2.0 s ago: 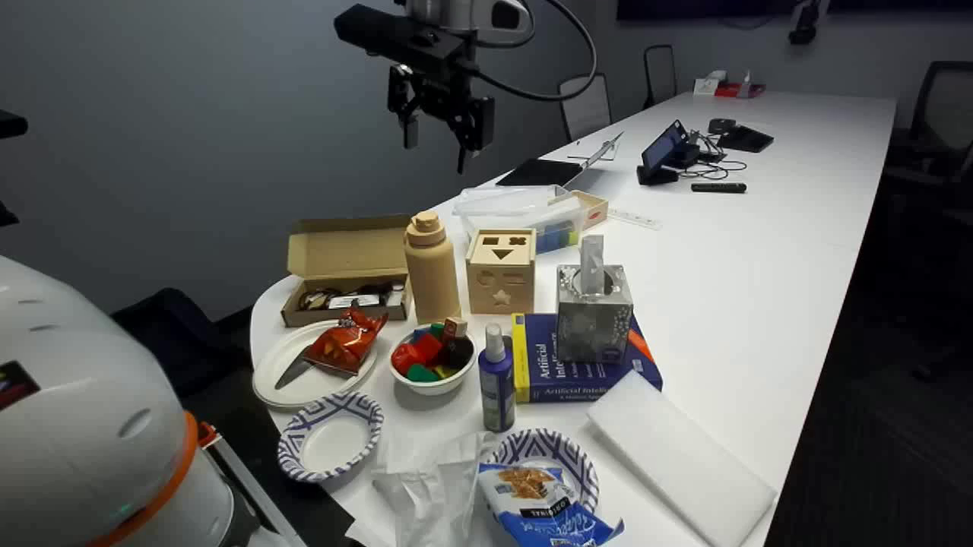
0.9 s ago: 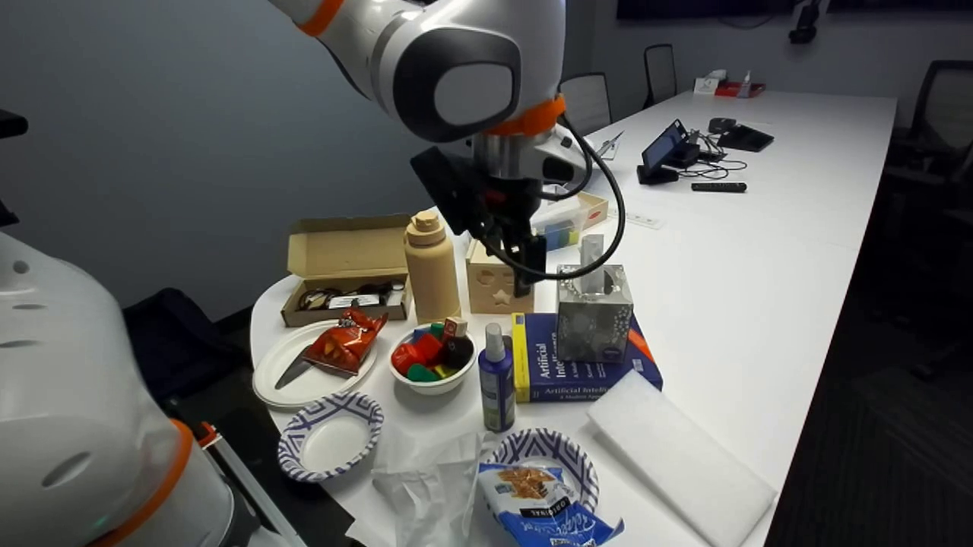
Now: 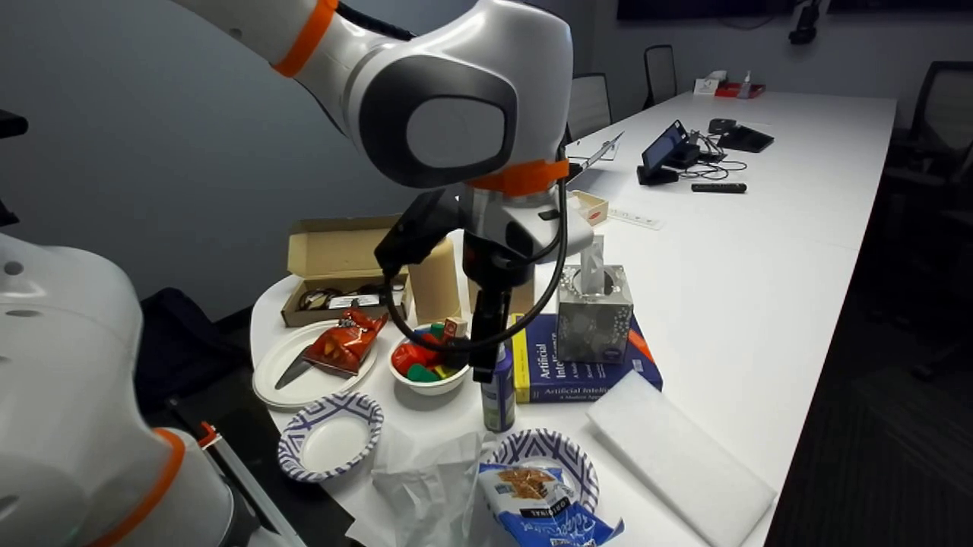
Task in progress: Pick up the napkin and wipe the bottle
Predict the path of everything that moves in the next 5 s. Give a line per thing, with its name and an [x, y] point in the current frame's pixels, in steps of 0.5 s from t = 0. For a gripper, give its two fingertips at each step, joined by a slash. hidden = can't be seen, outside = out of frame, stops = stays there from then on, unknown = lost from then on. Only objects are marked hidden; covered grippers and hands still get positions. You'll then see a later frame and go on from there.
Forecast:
white napkin: [426, 492] [426, 492] [426, 492] [426, 492] [426, 492] [428, 492] [431, 492] [432, 464] [433, 402] [433, 341] [434, 297]
gripper: [485, 380]/[494, 331] [469, 426]/[481, 375] [468, 455]/[479, 401] [469, 476]/[480, 419] [462, 486]/[473, 428] [460, 481]/[466, 451] [464, 464]/[464, 463] [459, 440]/[459, 439] [459, 381]/[459, 381] [450, 297]/[450, 296] [426, 220]/[425, 219]

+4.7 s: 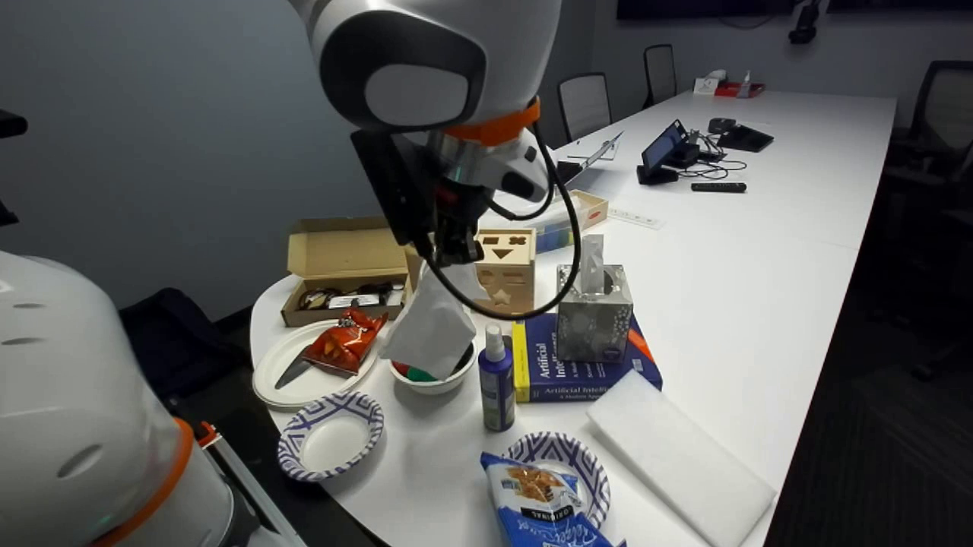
white napkin: [433, 321] [435, 285] [436, 249] [446, 254] [437, 249] [442, 238] [439, 232] [436, 235] [441, 242] [438, 249] [442, 251]
gripper: [442, 268]/[442, 267] [422, 206]/[421, 205] [442, 212]/[441, 211] [459, 216]/[459, 216] [439, 213]/[438, 213] [430, 203]/[430, 203] [413, 206]/[412, 206] [411, 206]/[411, 205] [419, 218]/[418, 218] [423, 223]/[422, 223] [429, 221]/[428, 221]

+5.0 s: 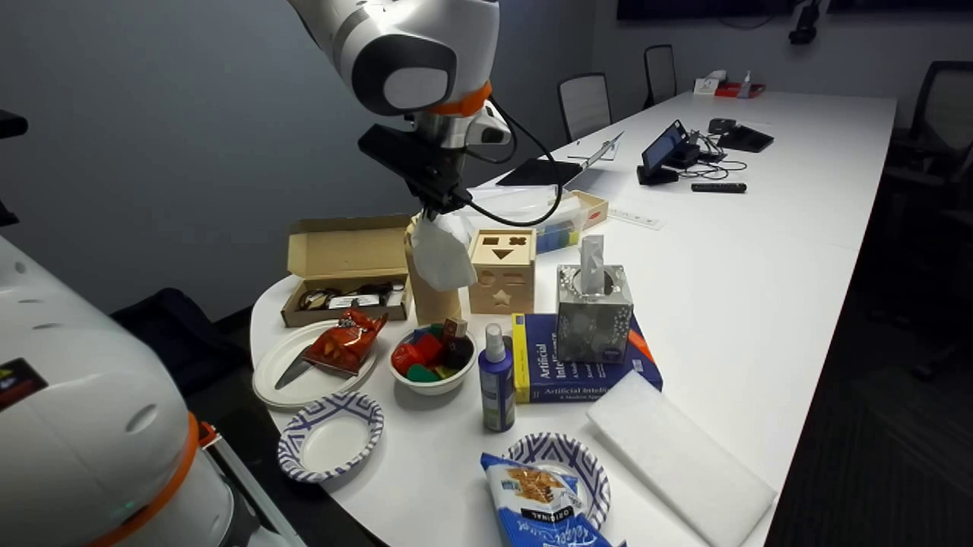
gripper: [429, 221]/[428, 221] [423, 221]/[422, 221] [435, 208]/[435, 208] [409, 208]/[409, 208] [405, 210]/[405, 210] [418, 219]/[418, 219] [427, 224]/[426, 224] [449, 217]/[448, 216] [442, 222]/[442, 222] [440, 213]/[440, 213] [426, 204]/[425, 204]

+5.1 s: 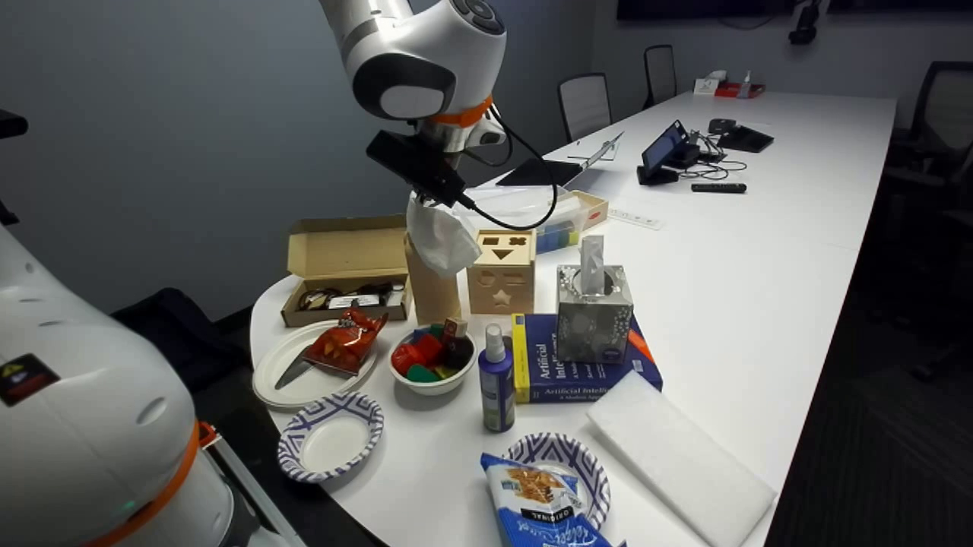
white napkin: [441, 237] [437, 234] [434, 242] [438, 253] [443, 258] [469, 258] [482, 272] [452, 319] [447, 351] [468, 371] [511, 369]
gripper: [421, 204]/[420, 204] [411, 207]/[410, 207] [417, 211]/[417, 210] [424, 224]/[423, 224] [444, 222]/[443, 221] [459, 215]/[459, 215] [491, 229]/[490, 228] [457, 270]/[456, 269] [461, 302]/[461, 301] [477, 338]/[477, 337] [529, 327]/[529, 327]

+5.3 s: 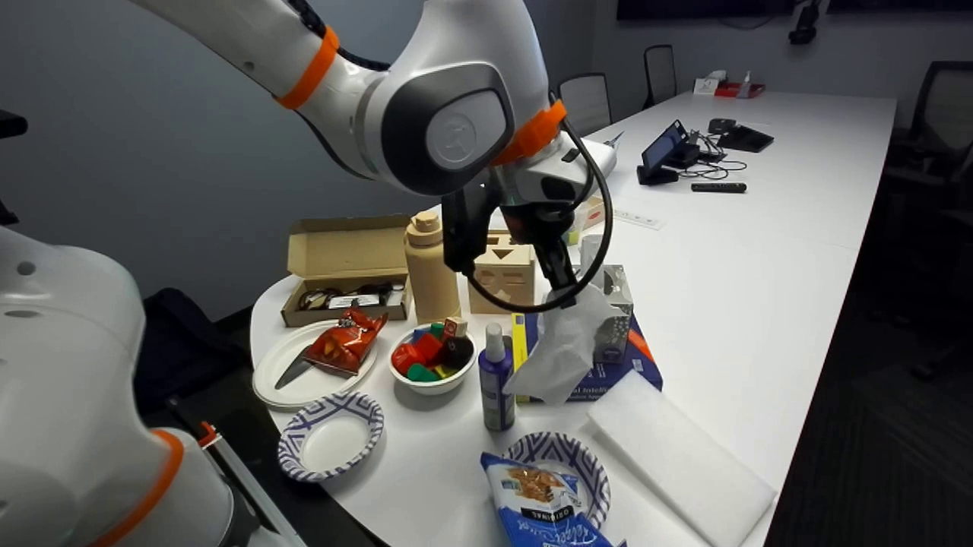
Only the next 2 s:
white napkin: [562, 345] [584, 365] [583, 373] [580, 378] [585, 386]
gripper: [568, 305]/[567, 304] [589, 319]/[588, 318] [606, 337]/[598, 321] [609, 321]/[589, 283] [571, 270]/[548, 238]

